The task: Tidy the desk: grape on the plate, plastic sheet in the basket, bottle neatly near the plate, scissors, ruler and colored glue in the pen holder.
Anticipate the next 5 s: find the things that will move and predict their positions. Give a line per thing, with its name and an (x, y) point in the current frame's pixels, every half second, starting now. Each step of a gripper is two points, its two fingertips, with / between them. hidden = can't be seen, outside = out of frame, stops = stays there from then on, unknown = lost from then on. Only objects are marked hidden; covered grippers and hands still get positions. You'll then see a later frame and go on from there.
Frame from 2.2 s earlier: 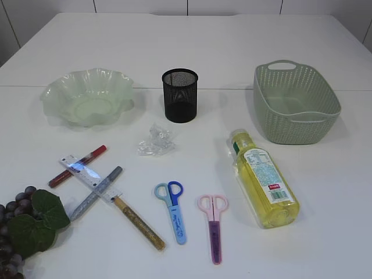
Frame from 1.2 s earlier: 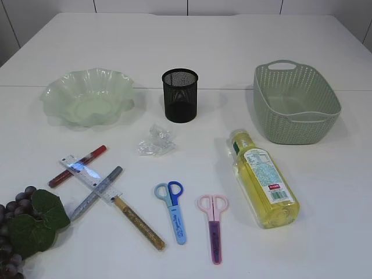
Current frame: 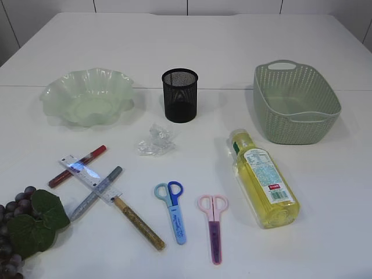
robot's left gripper: outside outside outside outside outside outside/(4, 225) outside/(10, 233) outside/(15, 236) outside/(22, 231) outside/(27, 240) outside/(19, 240)
robot's right gripper: outside outside (371, 258)/outside (357, 209)/outside (354, 200)/outside (352, 209)/outside (353, 210)/outside (353, 211)/outside (352, 214)/outside stops

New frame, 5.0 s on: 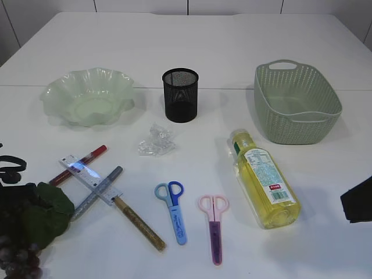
dark purple grape bunch with leaves: (29, 229) (28, 226) (22, 219) (9, 197) (2, 140) (3, 52) (21, 37) (62, 40) (87, 62) (89, 79) (86, 92)
robot's left gripper: outside/(21, 240) (4, 243)/(13, 241) outside outside outside outside outside (47, 21)/(53, 20) (70, 66)/(76, 65) (69, 84)/(75, 83) (67, 85)/(77, 83)
robot's right gripper: (351, 214)/outside (351, 214)/outside (351, 214)/outside (351, 214)/outside (350, 213)/outside (349, 209)/outside (349, 208)/outside (347, 203)/outside (347, 202)/outside (347, 202)/outside (345, 195)/outside

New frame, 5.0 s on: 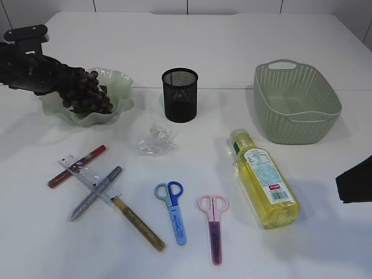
dark purple grape bunch with leaves: (85, 93) (80, 95) (77, 94) stops
robot's left gripper: (66, 85)/(78, 83) (60, 76)/(81, 73) (36, 35)/(59, 32) (28, 57)/(50, 56) (28, 37)/(49, 35) outside outside outside stops
robot's right gripper: (345, 195)/outside (344, 194)/outside (344, 188)/outside (332, 202)/(367, 205) (290, 158)/(315, 164) (263, 121)/(283, 123) (216, 138)/(243, 129) (169, 126)/(195, 120) (147, 121)/(170, 114) (149, 127)/(173, 120) (144, 132)/(171, 124)

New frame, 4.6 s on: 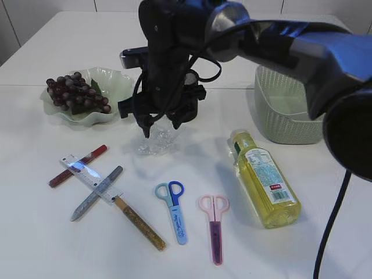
crumpled clear plastic sheet: (156, 141) (156, 141) (156, 141) (156, 141) (155, 141) (155, 141) (153, 138) (151, 135) (151, 136) (151, 137) (149, 133)
robot's right gripper: (148, 133)/(174, 126) (144, 136)/(171, 128) (140, 135)/(165, 127) (143, 146)/(167, 138) (148, 150)/(166, 144) (150, 140)/(160, 137) (148, 132)/(158, 128) (143, 132)/(154, 128) (142, 134)/(153, 131) (146, 135)/(150, 134) (152, 130)/(152, 130)

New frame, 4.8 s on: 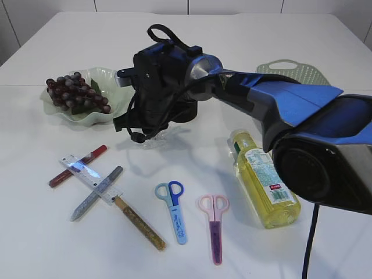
crumpled clear plastic sheet: (151, 136) (145, 125) (140, 114) (137, 104) (164, 100) (220, 72) (285, 58) (300, 65) (299, 79) (298, 118) (298, 118)
robot's right gripper: (149, 133)/(150, 133) (147, 130)/(148, 130) (139, 126)/(140, 126) (134, 96)/(135, 96) (160, 99)/(161, 99) (223, 63)/(224, 63) (286, 50)/(287, 50) (310, 50)/(311, 50) (301, 59)/(314, 57) (293, 64)/(322, 61) (275, 67)/(302, 69)

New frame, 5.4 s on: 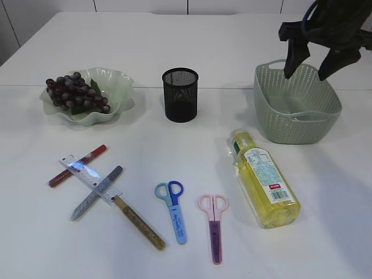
robot's right gripper: (288, 74)/(319, 76) (268, 104)/(302, 104) (255, 140)/(290, 138) (267, 170)/(302, 166) (267, 169)/(302, 166) (265, 178)/(307, 171) (258, 202)/(297, 195) (251, 200)/(288, 193) (251, 209)/(287, 202) (254, 208)/(281, 203) (255, 208)/(280, 203)

